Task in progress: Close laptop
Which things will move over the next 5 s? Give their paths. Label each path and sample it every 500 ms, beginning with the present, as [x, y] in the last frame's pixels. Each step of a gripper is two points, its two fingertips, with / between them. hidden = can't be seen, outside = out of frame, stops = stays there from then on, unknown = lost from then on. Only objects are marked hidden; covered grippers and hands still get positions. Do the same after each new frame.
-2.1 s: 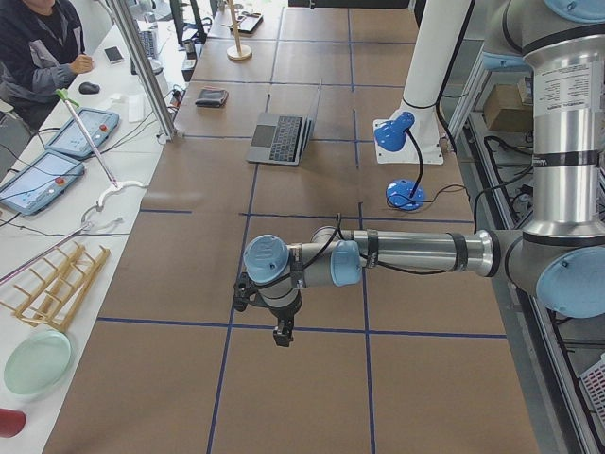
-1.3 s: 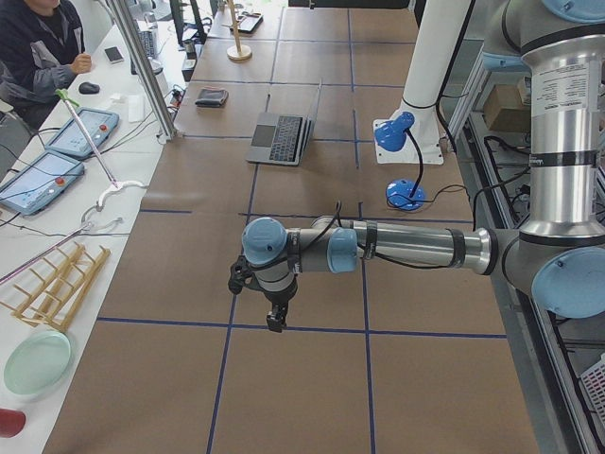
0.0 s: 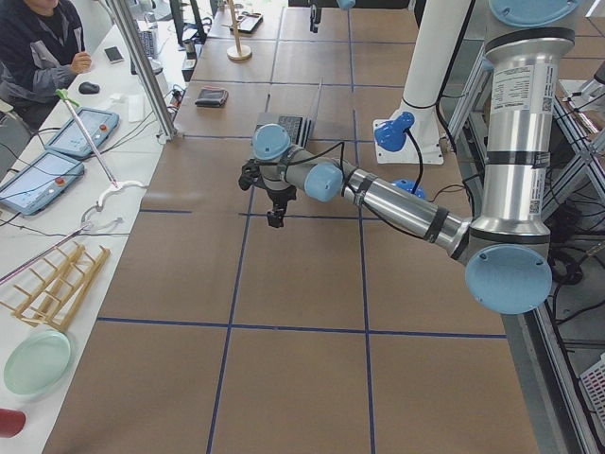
robot's left gripper: [283, 223]/[295, 198] [309, 195]/[317, 171] [329, 172]/[334, 152] [337, 149]/[339, 138] [336, 133]/[336, 132] [330, 130]/[330, 129] [316, 131]/[316, 131] [310, 130]/[310, 130] [302, 129]/[302, 129] [294, 131]/[294, 131] [285, 135]/[285, 135]
robot's right gripper: [318, 35]/[315, 35] [330, 46]/[328, 49] [342, 60]/[339, 64] [346, 75]/[345, 78] [338, 86]/[338, 86] [336, 89]/[336, 89] [330, 89]/[330, 89] [318, 86]/[318, 86] [308, 84]/[308, 84] [297, 86]/[297, 86] [285, 92]/[285, 92]

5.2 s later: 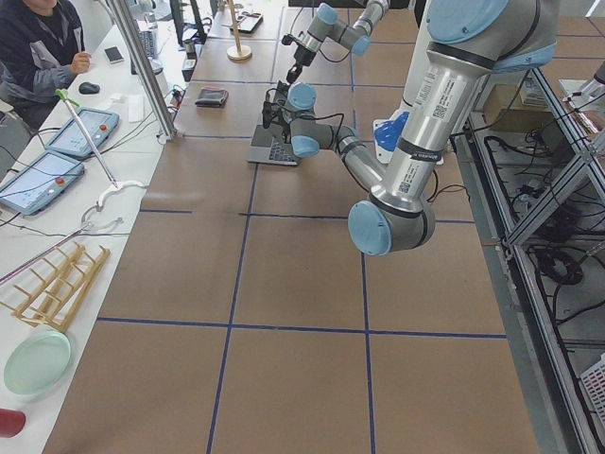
robot's left gripper: [283, 138]/[283, 137] [276, 152]/[276, 152] [274, 156]/[274, 155] [275, 164]/[273, 148] [272, 196]/[276, 174] [246, 231]/[258, 210] [227, 282]/[243, 256] [255, 331]/[265, 298] [273, 339]/[279, 305] [283, 341]/[289, 307] [283, 340]/[289, 306]
robot's right gripper: [283, 95]/[283, 95] [279, 106]/[279, 106] [280, 110]/[281, 109] [283, 98]/[289, 92] [290, 78]/[291, 68] [291, 53]/[288, 43] [299, 21]/[294, 12] [311, 9]/[308, 1] stops

